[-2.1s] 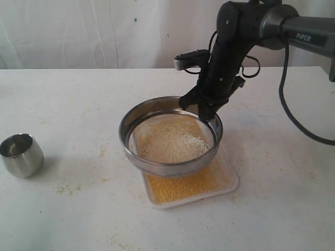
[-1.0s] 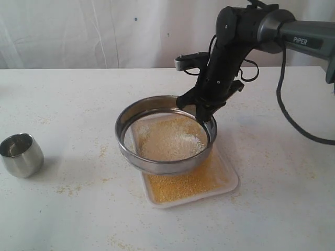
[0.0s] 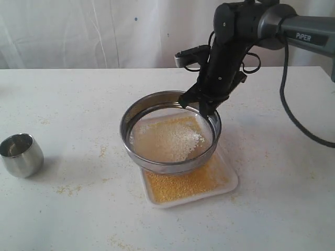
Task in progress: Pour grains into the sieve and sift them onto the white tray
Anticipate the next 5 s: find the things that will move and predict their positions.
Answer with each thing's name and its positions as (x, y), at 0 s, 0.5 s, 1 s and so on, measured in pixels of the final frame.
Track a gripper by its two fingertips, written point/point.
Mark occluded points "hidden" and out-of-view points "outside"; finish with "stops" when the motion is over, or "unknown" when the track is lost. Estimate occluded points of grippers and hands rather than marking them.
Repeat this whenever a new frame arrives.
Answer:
round metal sieve: (171, 132) (165, 133) (160, 134) (162, 140) (171, 139) (173, 133) (175, 135) (171, 138) (164, 143) (167, 149) (171, 152)
robot's right gripper: (203, 118)/(205, 117) (192, 119)/(194, 118) (194, 118)/(196, 117) (192, 115)/(194, 114) (198, 119)/(200, 119) (203, 119)/(205, 118) (198, 120)/(199, 119) (210, 121)/(212, 120) (205, 124)/(207, 123) (198, 132)/(200, 131) (207, 127)/(209, 127)

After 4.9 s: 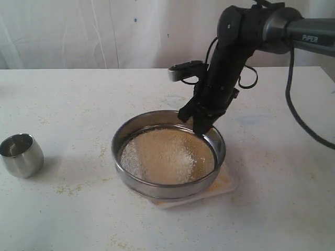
round metal sieve: (169, 155) (183, 142) (170, 153) (171, 146) (171, 150) (168, 143) (174, 144) (174, 146) (166, 157) (165, 149) (167, 146)
robot's right gripper: (200, 132)/(201, 131) (213, 127)/(214, 127) (211, 127)/(212, 126) (194, 135)/(196, 134) (205, 128)/(206, 127) (197, 131)/(199, 130) (205, 134)/(207, 134) (209, 131)/(211, 131) (197, 122)/(198, 121) (201, 127)/(202, 127) (185, 141)/(186, 140)

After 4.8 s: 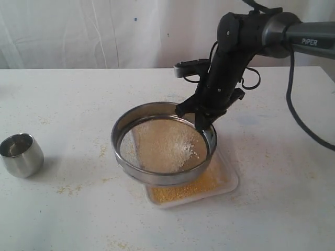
round metal sieve: (164, 144) (172, 148) (180, 153) (175, 144) (179, 144) (180, 148) (178, 153) (177, 157) stops
robot's right gripper: (196, 133)/(198, 132) (199, 137)/(200, 136) (200, 139)/(202, 138) (200, 130)/(202, 129) (210, 124)/(211, 124) (209, 140)/(210, 139) (198, 129)/(216, 122) (216, 112)/(221, 111) (284, 170)/(284, 170) (330, 167)/(330, 167) outside

